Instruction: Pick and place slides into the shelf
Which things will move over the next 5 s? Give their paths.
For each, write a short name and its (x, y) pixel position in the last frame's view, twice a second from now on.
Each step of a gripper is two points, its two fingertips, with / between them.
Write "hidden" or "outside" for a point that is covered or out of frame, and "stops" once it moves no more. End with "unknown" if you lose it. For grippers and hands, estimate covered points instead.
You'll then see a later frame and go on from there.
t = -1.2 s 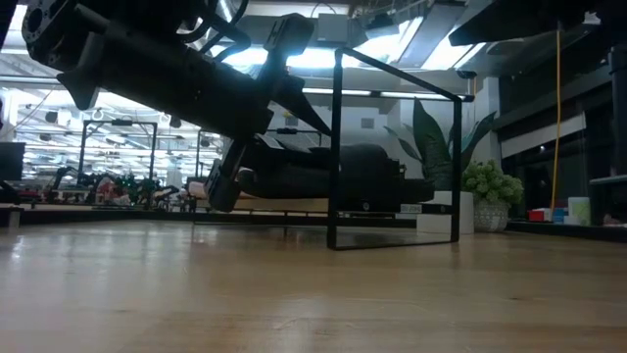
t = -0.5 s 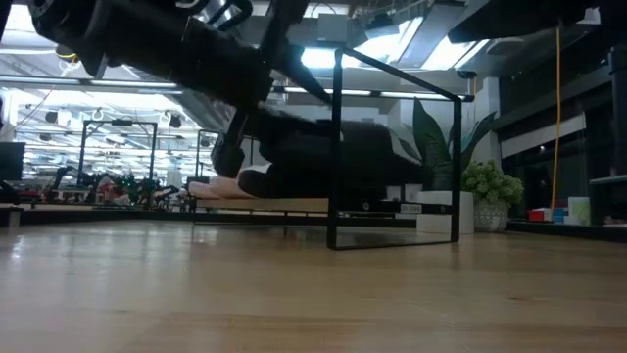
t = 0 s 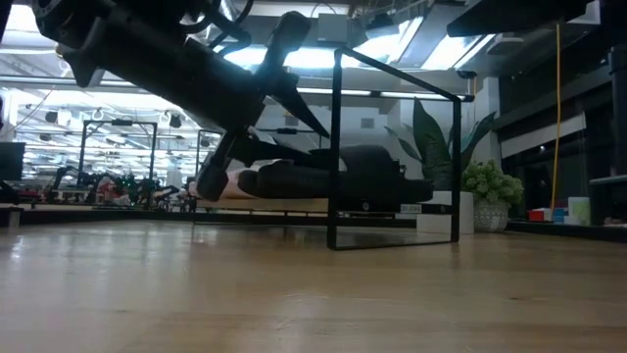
robot's left gripper: (315, 155)/(326, 137) (319, 157)/(330, 138) (310, 129)/(322, 110) (285, 72)/(296, 53) outside outside outside (148, 23)/(133, 12) (148, 41)/(134, 31) (148, 50)/(134, 39) (155, 54)/(142, 45)
robot's right gripper: (448, 43)/(448, 43) (448, 43)/(448, 43) (452, 39)/(452, 39) (452, 38)/(452, 38) (451, 9)/(451, 9) outside outside outside (508, 22)/(508, 22) (513, 62)/(513, 62) (501, 91)/(501, 91)

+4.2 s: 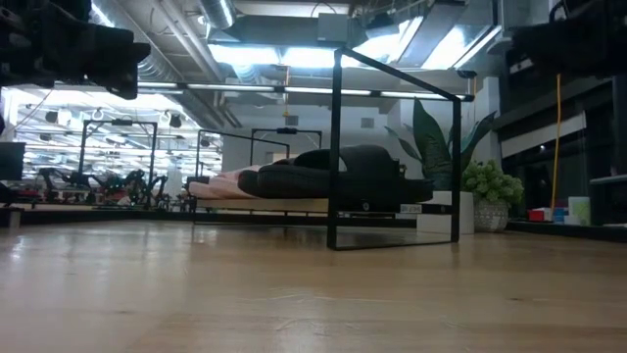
robot's right gripper: (514, 41)/(513, 41) (516, 72)/(515, 72) (486, 111)/(486, 111) (492, 118)/(492, 118) (490, 119)/(488, 121) (494, 111)/(491, 113) (514, 84)/(510, 86) (520, 82)/(516, 84) stops

